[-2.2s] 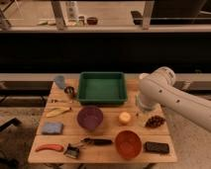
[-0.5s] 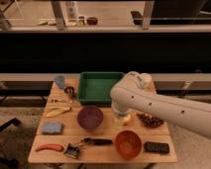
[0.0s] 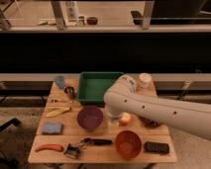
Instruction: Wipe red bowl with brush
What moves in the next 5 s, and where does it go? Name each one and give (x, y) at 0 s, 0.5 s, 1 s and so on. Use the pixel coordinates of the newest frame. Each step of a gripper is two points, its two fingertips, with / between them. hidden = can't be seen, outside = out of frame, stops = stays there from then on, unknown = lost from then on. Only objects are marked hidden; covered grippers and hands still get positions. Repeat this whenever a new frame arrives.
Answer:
black-handled brush: (86, 146) (86, 146) (86, 146) (86, 146) (86, 146) (86, 146) (86, 146) (86, 146) (87, 146) (87, 148) (88, 150)
robot's right gripper: (111, 132)/(107, 107) (108, 137)/(104, 112) (102, 148)/(97, 122) outside/(85, 144) outside/(78, 143) (89, 161)/(84, 134) (90, 161)/(86, 135) (87, 159)/(83, 136) (88, 157)/(86, 138) (89, 150)/(88, 142) (89, 146)/(88, 144)

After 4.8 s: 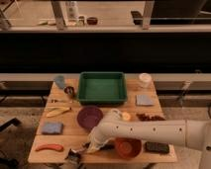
black-handled brush: (88, 151) (86, 150) (80, 149) (74, 143) (93, 130) (117, 127) (136, 127) (133, 129) (136, 130) (140, 132) (139, 134)
robot's right gripper: (89, 146)/(88, 144) (88, 146)/(88, 145) (80, 145)/(80, 143) (73, 140)/(73, 138) (92, 125)/(92, 123) (120, 124)/(119, 122) (134, 123)/(134, 122) (132, 125)/(131, 124) (136, 125)/(136, 123) (141, 127)/(140, 126) (139, 130)/(138, 128)

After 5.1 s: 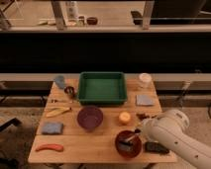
black-handled brush: (139, 134) (141, 136) (142, 136) (143, 135) (142, 133) (139, 132) (134, 134) (134, 138) (137, 137) (137, 135) (132, 135)
robot's right gripper: (139, 130)/(138, 128) (141, 132)/(140, 131) (143, 133)/(142, 131) (144, 131)/(143, 130) (144, 129)/(143, 127) (140, 128)/(140, 126) (134, 131)/(133, 129) (135, 134)/(135, 132) (139, 132)/(139, 131) (141, 130)/(140, 128) (133, 130)/(133, 128)

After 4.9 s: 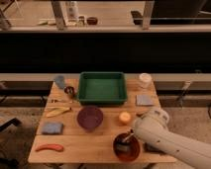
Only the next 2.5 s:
black-handled brush: (133, 134) (130, 139) (136, 140) (134, 137) (126, 136) (127, 138)
red bowl: (127, 147) (124, 147) (124, 147) (124, 148) (123, 147) (121, 147)
robot's right gripper: (135, 129)/(134, 128) (132, 134)/(131, 132) (138, 135)/(137, 134) (136, 132)/(136, 131) (129, 131)/(128, 129) (129, 132)/(129, 131)

